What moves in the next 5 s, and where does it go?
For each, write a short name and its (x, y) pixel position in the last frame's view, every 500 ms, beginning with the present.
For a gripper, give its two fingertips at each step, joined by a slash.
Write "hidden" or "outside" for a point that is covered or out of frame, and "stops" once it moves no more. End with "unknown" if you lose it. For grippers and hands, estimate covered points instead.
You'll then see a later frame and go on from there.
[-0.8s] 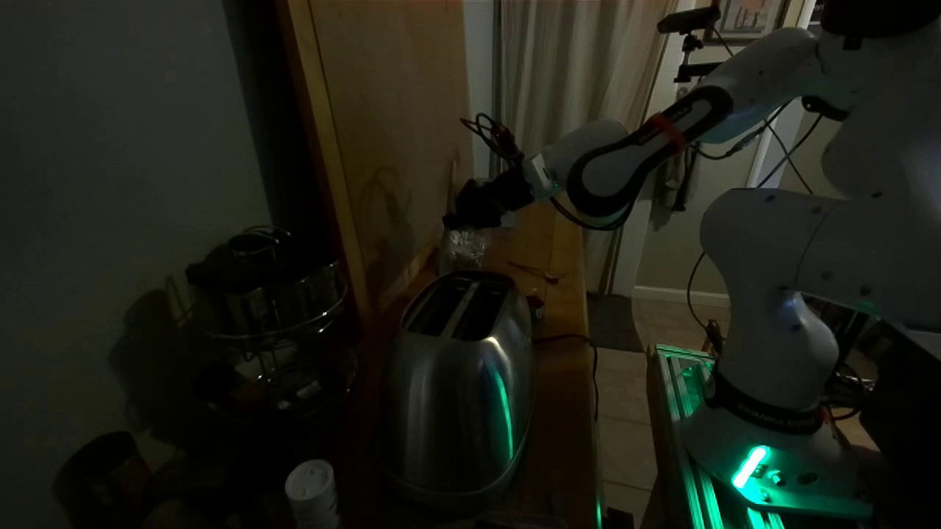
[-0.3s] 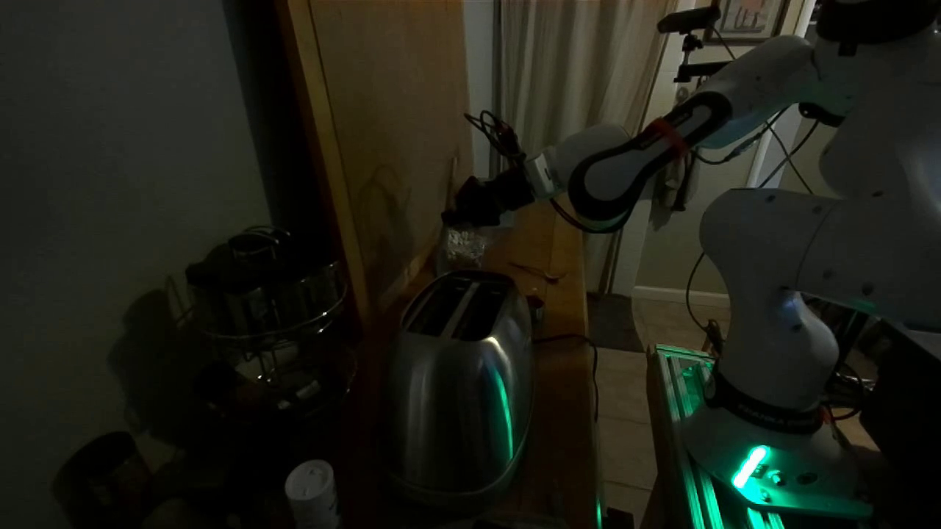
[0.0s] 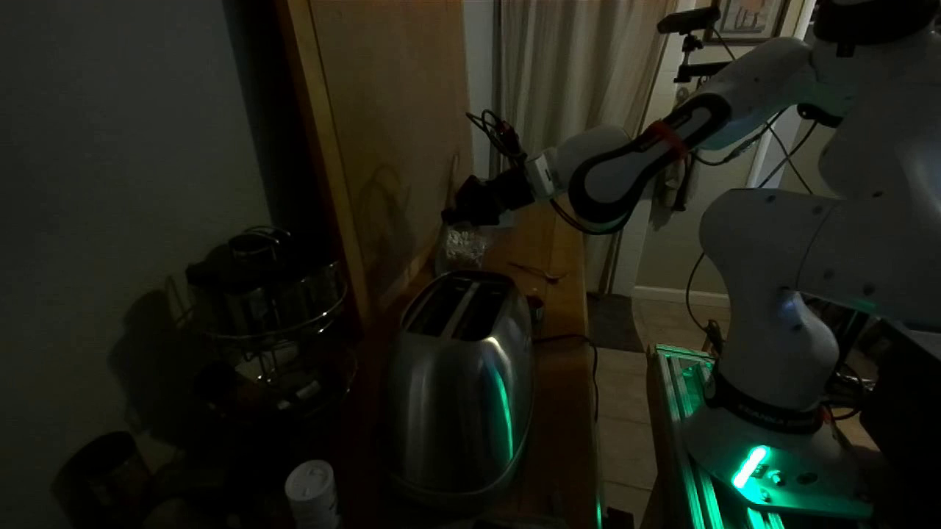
thin wooden utensil: (447, 210) (446, 210) (445, 209) (445, 207) (445, 206) (459, 213) (472, 219) (482, 221) (489, 222) (496, 227) (501, 238)
gripper: (442, 217)/(445, 221) (441, 216)/(444, 220) (439, 218)/(442, 222) (439, 213)/(441, 217) (441, 208)/(444, 212) (450, 206)/(454, 210) (469, 233)/(474, 236) (468, 228)/(473, 231) (482, 229)/(487, 232) (487, 231)/(492, 235) (490, 246)/(493, 249)

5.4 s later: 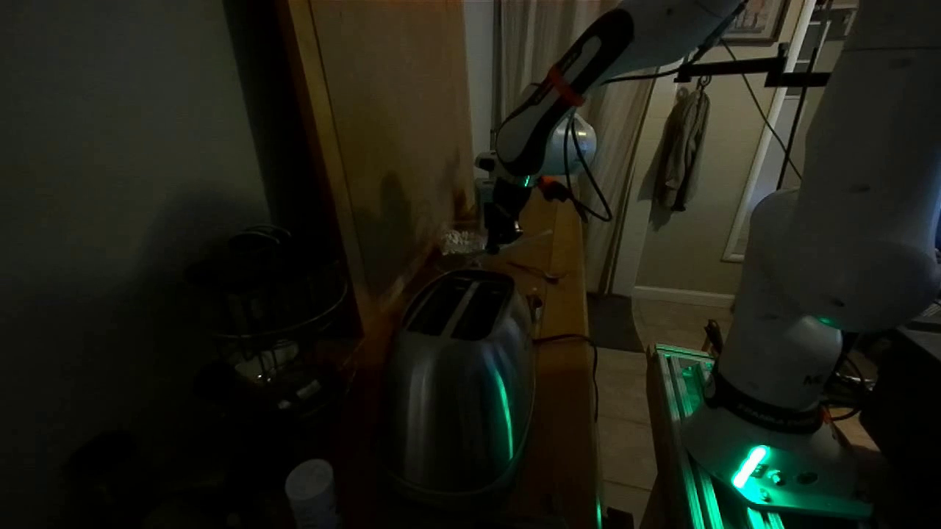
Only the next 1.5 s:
thin wooden utensil: (506, 247) (507, 254) (509, 262) (510, 267)
gripper: (490, 249)/(493, 253) (493, 265)/(495, 268) stops

